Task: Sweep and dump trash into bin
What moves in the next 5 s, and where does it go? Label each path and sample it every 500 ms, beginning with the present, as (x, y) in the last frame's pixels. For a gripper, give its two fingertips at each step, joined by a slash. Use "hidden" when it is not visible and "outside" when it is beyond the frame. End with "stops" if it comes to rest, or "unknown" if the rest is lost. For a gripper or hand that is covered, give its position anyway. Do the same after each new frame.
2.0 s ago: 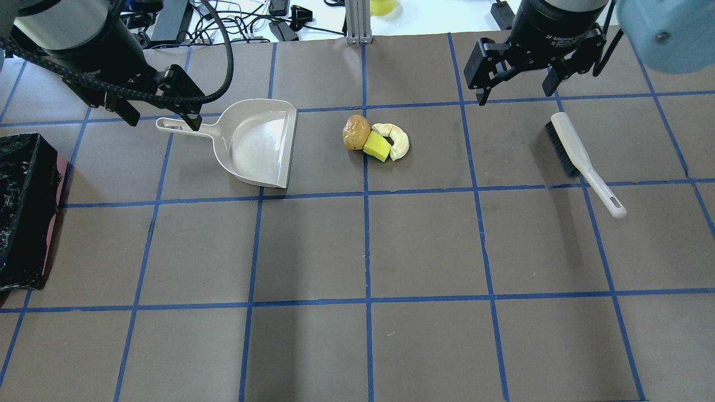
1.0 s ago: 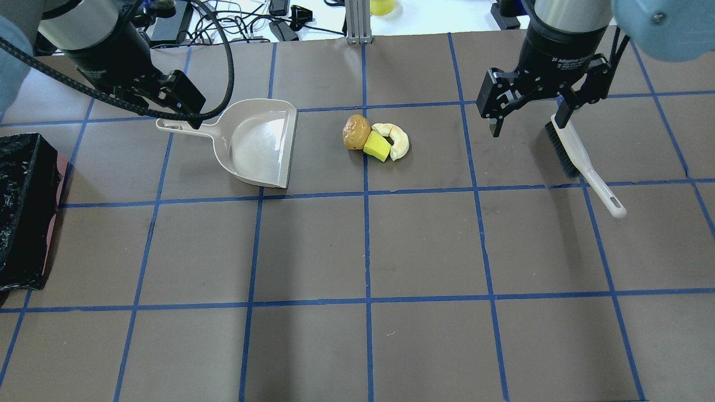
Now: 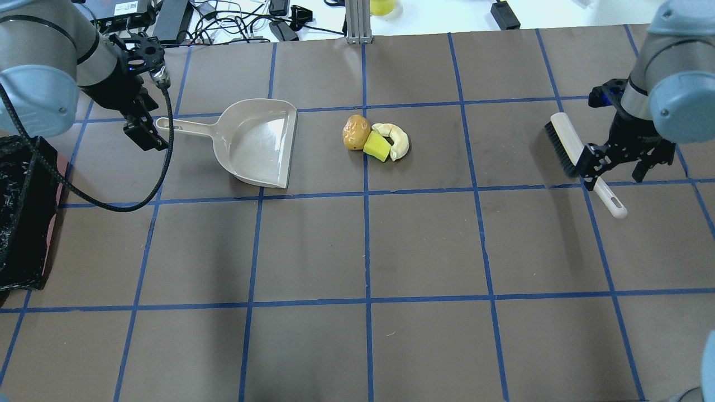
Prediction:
white brush with black bristles: (581, 160) (581, 160) (581, 159) (582, 155) (574, 131) (544, 115) (498, 120) (460, 123) (426, 126) (402, 128) (379, 131)
robot's left gripper: (156, 112)/(165, 148) (176, 109)/(173, 144) (178, 104)/(174, 135) (187, 110)/(184, 140) (188, 116)/(185, 145) (188, 120)/(185, 149) (190, 125)/(188, 151) (190, 133)/(189, 145) stops
robot's right gripper: (589, 187)/(634, 180) (598, 212)/(637, 204) (599, 213)/(628, 207) (606, 208)/(618, 206) (600, 185)/(613, 182) (550, 170)/(564, 169) (501, 176)/(515, 175) (466, 176)/(480, 174) (438, 182)/(450, 181) (415, 191)/(427, 190) (392, 191)/(403, 192)

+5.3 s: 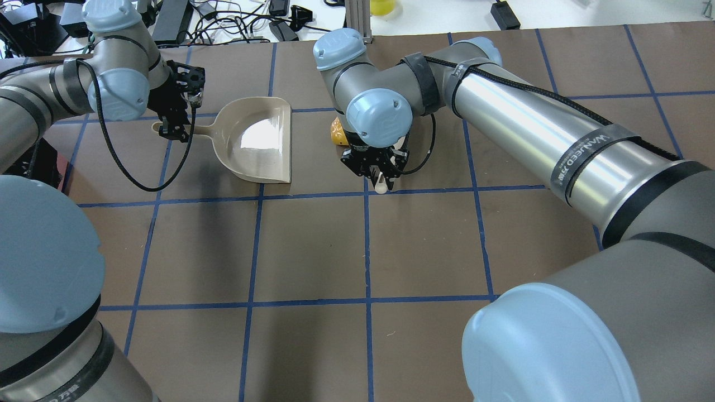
beige dustpan: (242, 138) (242, 138) (241, 138) (241, 138) (241, 138) (241, 138) (241, 138) (241, 138) (239, 138) (208, 138) (173, 138)
white brush with black bristles: (364, 133) (345, 129) (330, 127) (320, 131) (300, 135) (278, 138) (255, 139) (239, 147) (284, 123) (389, 125) (500, 129)
orange-brown bread roll: (343, 131) (326, 126) (311, 121) (297, 117) hidden hidden hidden hidden (250, 114) (223, 112) (192, 109)
yellow sponge piece: hidden hidden hidden (305, 136) (283, 137) (262, 143) hidden hidden (239, 144) (207, 143) (173, 143)
pale curved croissant: hidden hidden hidden hidden hidden hidden hidden hidden (258, 147) (227, 147) (192, 147)
robot's left gripper: (188, 132)/(187, 143) (187, 132)/(185, 143) (187, 132)/(185, 143) (187, 133)/(186, 144) (187, 133)/(186, 144) (188, 133)/(186, 144) (188, 133)/(186, 144) (188, 133)/(187, 144) (186, 132)/(184, 143) (183, 131)/(181, 142) (149, 127)/(148, 139)
robot's right gripper: (380, 187)/(392, 188) (360, 178)/(372, 179) (346, 184)/(358, 184) (341, 186)/(353, 184) (320, 190)/(332, 187) (298, 195)/(310, 192) (274, 195)/(286, 193) (257, 202)/(270, 201) (300, 192)/(313, 191) (408, 189)/(426, 189) (559, 199)/(578, 200)

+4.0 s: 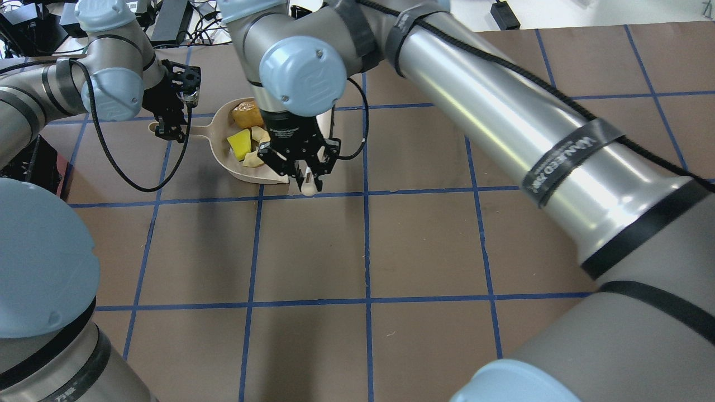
beige dustpan: (239, 138) (205, 138) (170, 138) (116, 142) (22, 160) (0, 181) hidden hidden hidden hidden hidden
white brush with black bristles: (288, 121) (399, 125) (510, 129) (597, 133) (592, 132) (582, 136) (575, 137) (574, 137) (574, 138) (574, 141) (575, 145)
orange-brown bread roll: (250, 114) (220, 111) (189, 109) (138, 110) (54, 117) hidden hidden hidden hidden hidden hidden
yellow sponge piece: (239, 144) (204, 143) (169, 142) (112, 145) (22, 156) hidden hidden hidden hidden hidden hidden
pale curved croissant: (258, 147) (224, 147) (189, 147) (132, 152) (42, 164) hidden hidden hidden hidden hidden hidden
robot's left gripper: (185, 132)/(184, 143) (182, 131)/(180, 142) (144, 127)/(142, 139) (47, 135)/(42, 148) outside outside outside outside outside outside outside
robot's right gripper: (307, 189)/(321, 189) (423, 192)/(441, 193) (569, 197)/(587, 198) (613, 189)/(628, 189) (612, 183)/(626, 182) (601, 185)/(614, 183) (592, 186)/(605, 185) (591, 186)/(604, 184) (591, 186)/(603, 185) (591, 187)/(604, 186) (583, 186)/(616, 183)

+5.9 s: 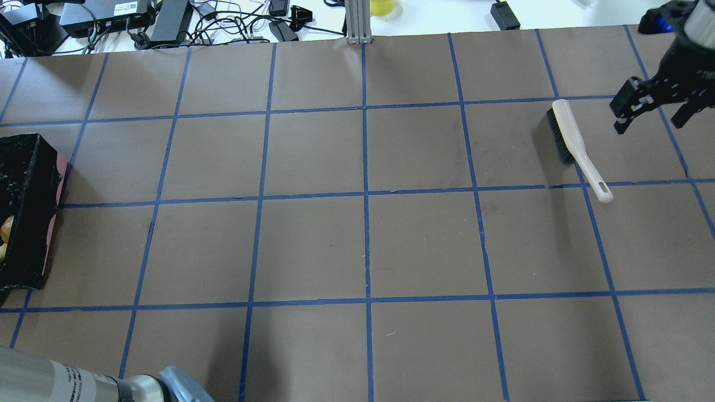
robot's right gripper: (619, 131)/(673, 126) (592, 88)/(653, 82) (498, 94)/(562, 88) (491, 96)/(554, 90) (488, 82)/(551, 77) (492, 93)/(554, 87) (497, 109)/(556, 104) (511, 104)/(571, 98) (510, 104)/(569, 98) stops

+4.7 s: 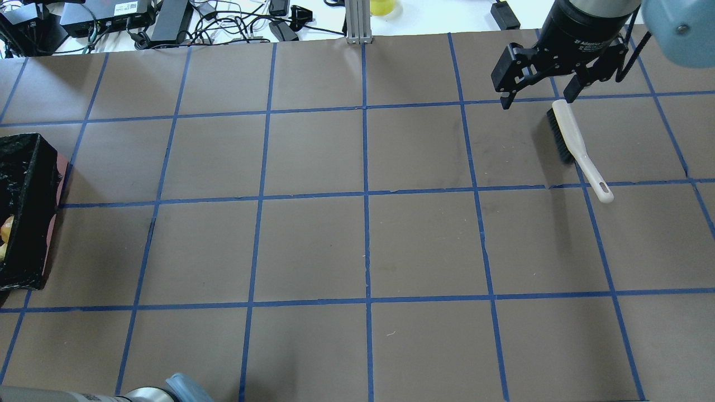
beige dustpan: hidden hidden hidden hidden (12, 182) (44, 156) (103, 145) (173, 141) (227, 135) (243, 135) (247, 137)
robot's left gripper: outside outside outside outside outside outside (41, 118)/(37, 134) (117, 130)/(116, 143) (170, 121)/(168, 133) (187, 121)/(185, 132) (192, 123)/(189, 135)

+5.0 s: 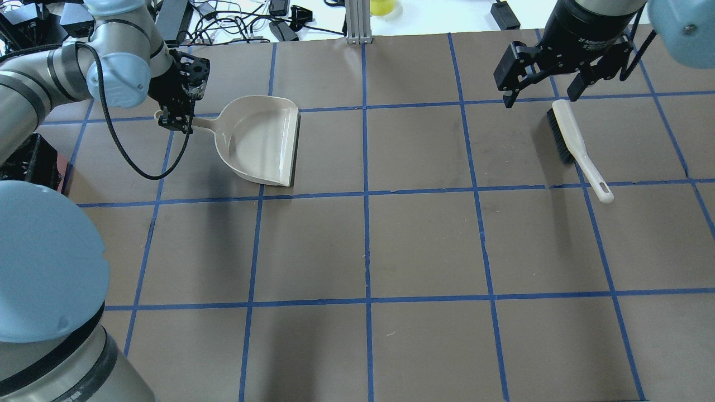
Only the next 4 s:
robot's left gripper: (192, 124)/(189, 135) (202, 124)/(199, 135) (204, 123)/(201, 136) (205, 109)/(201, 131) (205, 94)/(211, 118) (179, 92)/(201, 116) (157, 111)/(197, 125) (150, 136)/(203, 138) (142, 151)/(202, 149)

